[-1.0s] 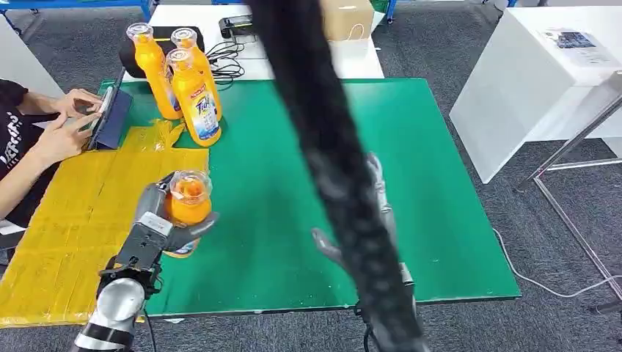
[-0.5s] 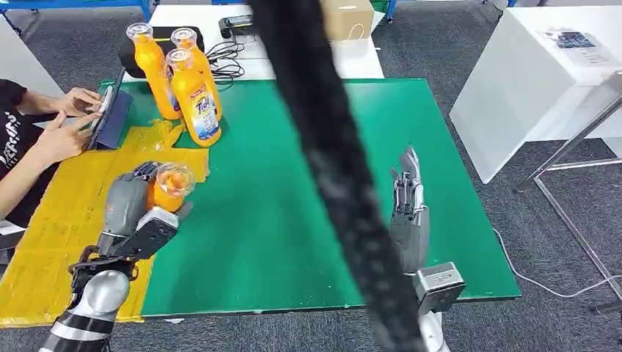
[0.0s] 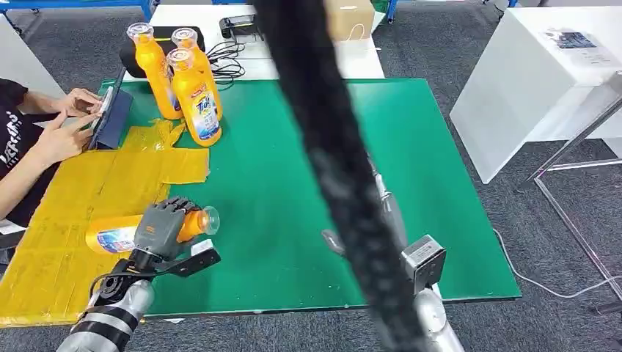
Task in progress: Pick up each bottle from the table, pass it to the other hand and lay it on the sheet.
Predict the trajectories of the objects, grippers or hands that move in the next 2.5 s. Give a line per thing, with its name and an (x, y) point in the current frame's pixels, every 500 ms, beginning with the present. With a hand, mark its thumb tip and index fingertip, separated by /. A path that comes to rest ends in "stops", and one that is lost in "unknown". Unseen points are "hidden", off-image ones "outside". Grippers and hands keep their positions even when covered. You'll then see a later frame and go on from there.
orange detergent bottle: (146, 230) (132, 233) (124, 237) (121, 246) (117, 267) (127, 251)
left robot hand: (191, 236)/(195, 206) (184, 237)/(187, 200) (191, 234)/(192, 192) (206, 242)/(223, 209) (227, 270)/(270, 239) (236, 276)/(224, 220)
right robot hand: (324, 233)/(364, 153) (310, 248)/(350, 183) (308, 252)/(343, 189) (316, 254)/(353, 193) (330, 259)/(365, 200) (338, 264)/(377, 202)
human hand on the left: (65, 113)/(100, 115) (72, 121)/(98, 117) (75, 123)/(97, 117) (71, 132)/(89, 130) (61, 154)/(72, 162) (96, 203)/(107, 232)

